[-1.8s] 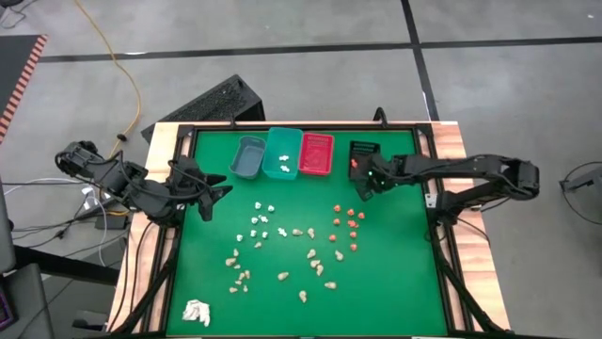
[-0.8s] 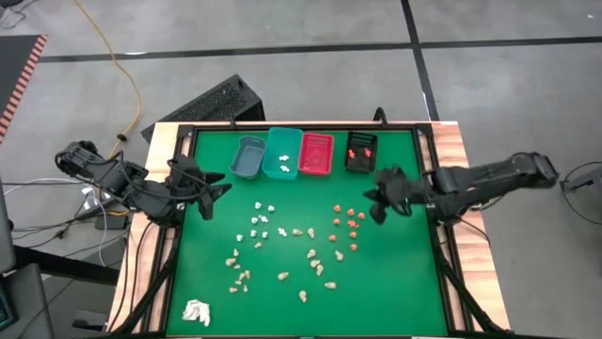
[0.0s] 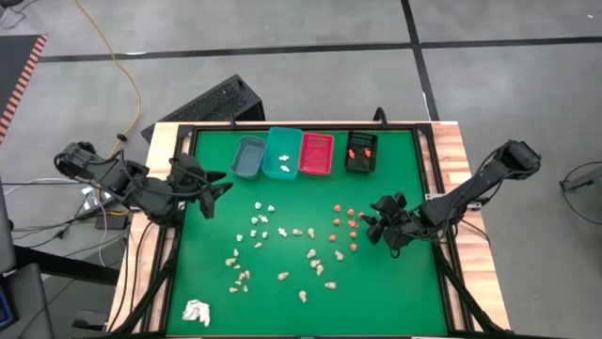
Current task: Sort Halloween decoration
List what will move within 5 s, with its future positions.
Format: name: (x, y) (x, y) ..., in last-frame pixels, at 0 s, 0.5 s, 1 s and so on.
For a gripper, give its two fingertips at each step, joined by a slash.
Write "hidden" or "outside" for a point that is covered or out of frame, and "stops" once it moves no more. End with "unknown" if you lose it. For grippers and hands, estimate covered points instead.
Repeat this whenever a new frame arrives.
orange miniature decoration: (361, 216) (361, 216) (361, 216) (361, 215) (360, 205) (365, 162) (362, 158) (359, 153) stops
robot's right gripper: (361, 216)/(369, 206) (359, 211)/(367, 202) (359, 212)/(367, 203) (357, 215)/(364, 208) (352, 213)/(353, 212) (362, 163)/(363, 163) (360, 155)/(367, 152) (345, 191)/(349, 182) (345, 213)/(350, 202) (345, 218)/(350, 210) (348, 212)/(349, 212)

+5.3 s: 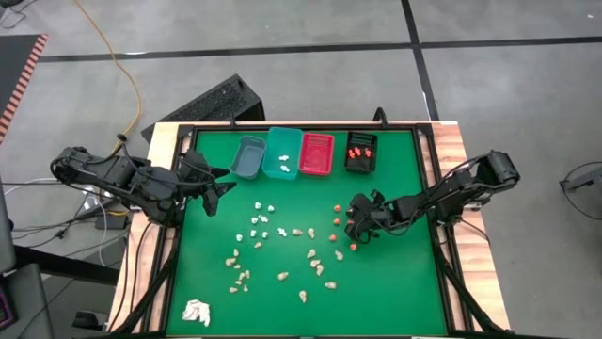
orange miniature decoration: (350, 212) (351, 189) (360, 160) stops
robot's right gripper: (348, 213)/(348, 212) (344, 192)/(345, 192) (358, 154)/(359, 154) (362, 156)/(364, 156) (358, 155)/(366, 153) (351, 149)/(358, 144) (336, 190)/(340, 181) (329, 207)/(333, 198) (335, 211)/(339, 203) (334, 213)/(338, 205) (336, 212)/(338, 208)

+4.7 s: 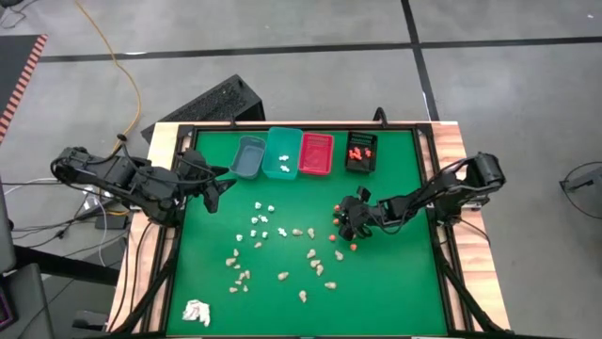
orange miniature decoration: (337, 208) (336, 206) (336, 202) (342, 183) (358, 158) (359, 158) (360, 157) (362, 160) stops
robot's right gripper: (334, 214)/(338, 207) (336, 210)/(337, 209) (335, 205)/(335, 205) (338, 183)/(338, 182) (354, 154)/(354, 154) (367, 152)/(368, 152) (363, 162)/(363, 162) (356, 159)/(363, 158) (342, 179)/(346, 172) (337, 219)/(339, 211) (335, 224)/(337, 216)

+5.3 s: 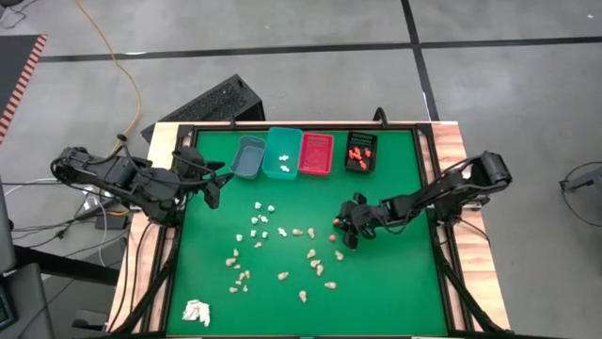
orange miniature decoration: (336, 221) (336, 218) (335, 196) (354, 161) (360, 156) (363, 157) stops
orange miniature decoration: hidden hidden (352, 224) (352, 224) (352, 224) (352, 224) (352, 224) (352, 224) (351, 224) (349, 218) (354, 182)
robot's right gripper: (334, 226)/(336, 219) (334, 221)/(335, 218) (330, 202)/(330, 201) (353, 158)/(353, 158) (363, 158)/(367, 157) (345, 168)/(352, 161) (344, 213)/(348, 204) (350, 229)/(354, 220) (351, 229)/(354, 223) (351, 224)/(351, 224) (351, 182)/(351, 182)

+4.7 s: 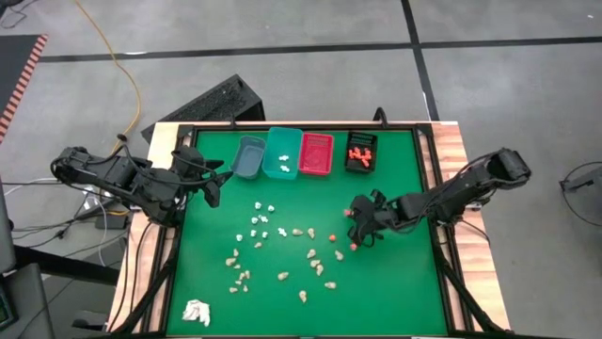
orange miniature decoration: (348, 213) (357, 161) (363, 152) stops
orange miniature decoration: hidden (357, 237) (357, 237) (357, 237) (357, 237) (357, 237) (357, 237) (356, 232) (354, 179) (365, 154) (364, 159)
robot's right gripper: (348, 214)/(349, 213) (358, 164)/(359, 164) (362, 155)/(369, 152) (342, 197)/(345, 189) (358, 234)/(358, 224) (357, 243)/(356, 233) (357, 244)/(357, 236) (354, 234)/(354, 233) (353, 181)/(353, 180) (363, 160)/(366, 158) (344, 185)/(348, 178)

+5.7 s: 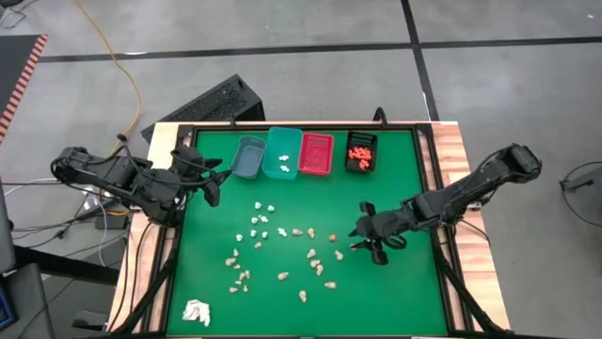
orange miniature decoration: (353, 247) (353, 247) (353, 246) (349, 219) (355, 173) (361, 157) (364, 163) stops
robot's right gripper: (351, 247)/(349, 237) (352, 252)/(351, 243) (351, 251)/(350, 246) (345, 233)/(345, 232) (351, 166)/(352, 165) (355, 157)/(363, 152) (334, 206)/(336, 196) (337, 234)/(336, 222) (332, 243)/(331, 231) (333, 243)/(333, 235) (332, 239)/(332, 237)

